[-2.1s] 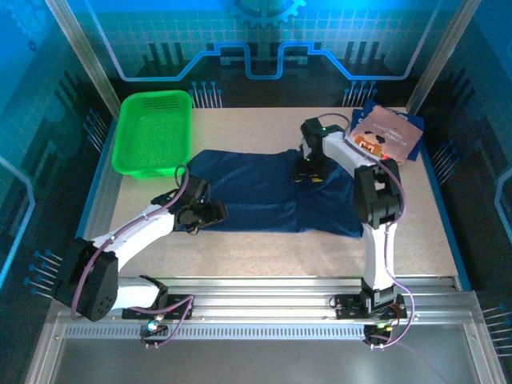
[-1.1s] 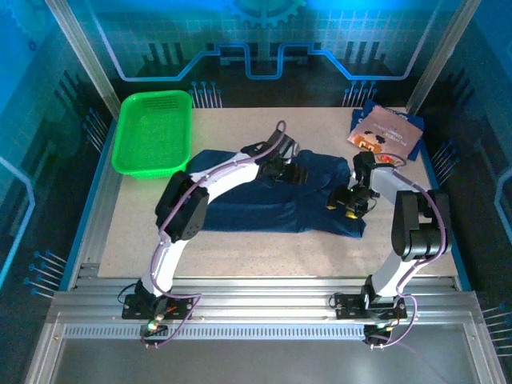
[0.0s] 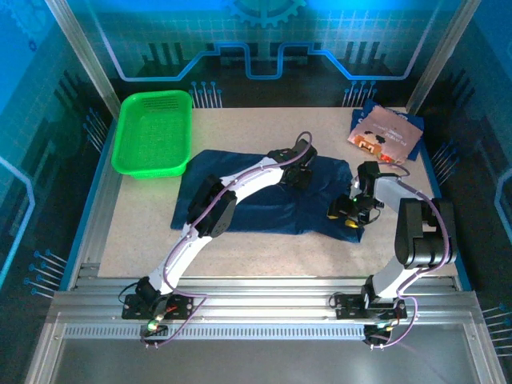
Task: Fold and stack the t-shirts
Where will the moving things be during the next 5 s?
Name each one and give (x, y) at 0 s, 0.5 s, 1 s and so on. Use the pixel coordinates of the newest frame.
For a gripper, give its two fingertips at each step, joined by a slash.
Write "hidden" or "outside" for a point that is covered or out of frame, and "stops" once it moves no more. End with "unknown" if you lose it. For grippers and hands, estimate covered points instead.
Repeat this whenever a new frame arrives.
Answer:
dark teal t-shirt: (267, 194) (267, 194) (270, 194) (270, 195) (274, 199) (290, 206) stops
robot's left gripper: (300, 182)/(300, 182) (293, 178)/(293, 178) (261, 164)/(282, 165) (201, 201)/(216, 196) (197, 224)/(210, 219) (213, 236)/(228, 231) (202, 159)/(221, 150) (208, 168)/(226, 163) (211, 166)/(227, 162) (219, 170)/(220, 170) (224, 172)/(224, 172)
robot's right gripper: (331, 217)/(345, 223) (334, 219)/(348, 226) (340, 205)/(359, 213) (337, 217)/(349, 223) (349, 230)/(359, 235) (365, 234)/(378, 241) (352, 185)/(376, 194) (332, 183)/(355, 190) (332, 171)/(354, 176) (348, 161)/(367, 166) (345, 161)/(361, 165)

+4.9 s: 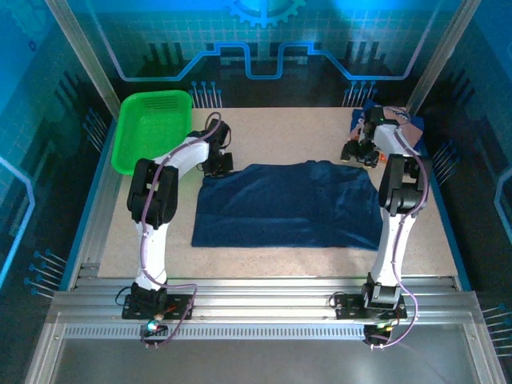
robot's right gripper: (345, 160)/(362, 165) (350, 167)/(353, 168) (351, 165)/(352, 165) (356, 165)/(369, 169) (357, 168)/(368, 171) (362, 167)/(362, 167) (365, 162)/(365, 162) (361, 160)/(373, 164) (363, 169)/(366, 170) (362, 167)/(363, 167) (358, 159)/(369, 164)

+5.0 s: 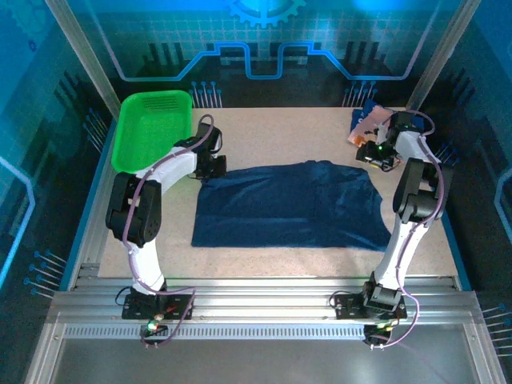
dark teal t-shirt: (290, 207) (290, 207) (290, 208) (290, 207) (291, 210) (294, 213) (295, 217) (296, 219) stops
robot's left gripper: (218, 173)/(218, 173) (218, 173)/(218, 173) (213, 174)/(213, 174) (212, 172)/(212, 172) (209, 177)/(209, 177) (207, 189)/(207, 189) (208, 202)/(208, 202) (190, 211)/(209, 207) (215, 183)/(233, 179) (210, 205)/(223, 202) (207, 207)/(217, 205)
robot's right gripper: (358, 160)/(369, 164) (360, 171)/(361, 171) (362, 169)/(362, 169) (365, 167)/(366, 167) (365, 173)/(366, 173) (368, 180)/(368, 180) (369, 195)/(370, 195) (369, 207)/(381, 214) (339, 175)/(359, 182) (319, 187)/(338, 191) (318, 188)/(336, 192)

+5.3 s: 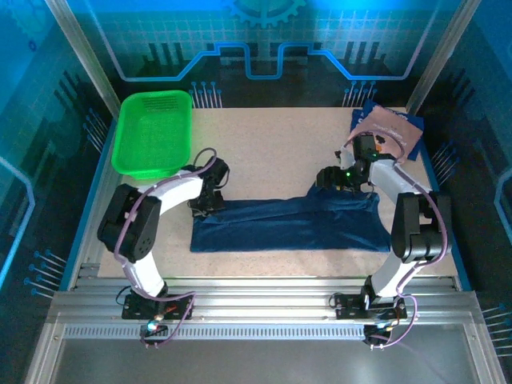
robot's left gripper: (209, 212)/(210, 212) (211, 222)/(213, 222) (205, 225)/(214, 225) (227, 182)/(246, 180) (233, 199)/(242, 198) (230, 204)/(237, 203) (229, 204)/(236, 203) (229, 204)/(236, 202) (242, 197)/(251, 196) (242, 201)/(250, 200) (241, 201)/(247, 200)
robot's right gripper: (319, 184)/(336, 187) (319, 179)/(336, 183) (321, 176)/(339, 178) (317, 170)/(332, 171) (321, 172)/(322, 172) (326, 178)/(327, 178) (322, 222)/(322, 222) (312, 230)/(329, 233) (328, 219)/(344, 224) (327, 210)/(337, 213) (337, 217)/(338, 218)

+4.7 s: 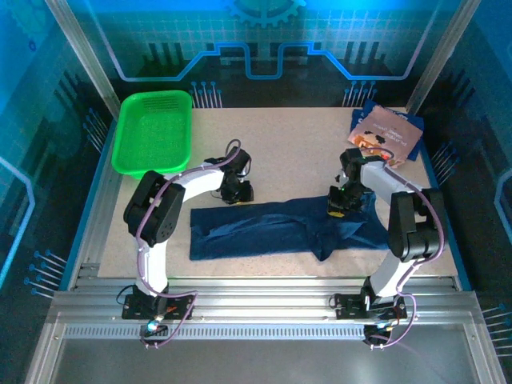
robot's left gripper: (241, 201)/(248, 200) (241, 201)/(247, 200) (241, 201)/(247, 200) (240, 201)/(246, 200) (240, 201)/(245, 200) (225, 192)/(239, 188) (201, 222)/(216, 215) (198, 234)/(213, 226) (202, 236)/(216, 227) (212, 232)/(213, 232) (210, 214)/(210, 214)
robot's right gripper: (331, 213)/(333, 214) (329, 214)/(343, 219) (332, 223)/(333, 223) (353, 235)/(353, 235) (361, 252)/(369, 255) (355, 213)/(372, 221) (353, 230)/(369, 238) (347, 260)/(363, 266) (347, 264)/(363, 271) (355, 264)/(356, 265) (352, 244)/(352, 244)

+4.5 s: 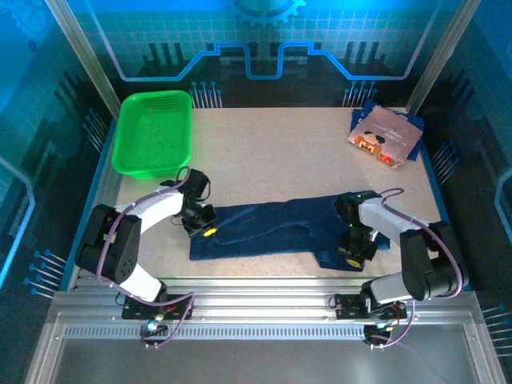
dark teal t-shirt: (294, 229) (291, 227) (289, 225) (289, 217) (292, 206) (293, 203) (294, 205) (294, 206) (296, 208) (296, 210) (294, 213)
robot's left gripper: (212, 232)/(213, 232) (210, 213)/(210, 213) (202, 192)/(203, 192) (203, 172)/(204, 172) (205, 166)/(205, 166) (204, 168)/(205, 168) (203, 168)/(204, 168) (199, 178)/(200, 178) (198, 188)/(198, 188) (196, 208)/(197, 208) (199, 224)/(206, 221)
robot's right gripper: (355, 264)/(356, 265) (352, 243)/(352, 244) (359, 207)/(360, 207) (355, 170)/(355, 170) (353, 138)/(354, 138) (345, 124)/(346, 124) (341, 128)/(341, 129) (351, 152)/(351, 152) (356, 172)/(357, 172) (357, 190)/(358, 190) (359, 205)/(359, 205)

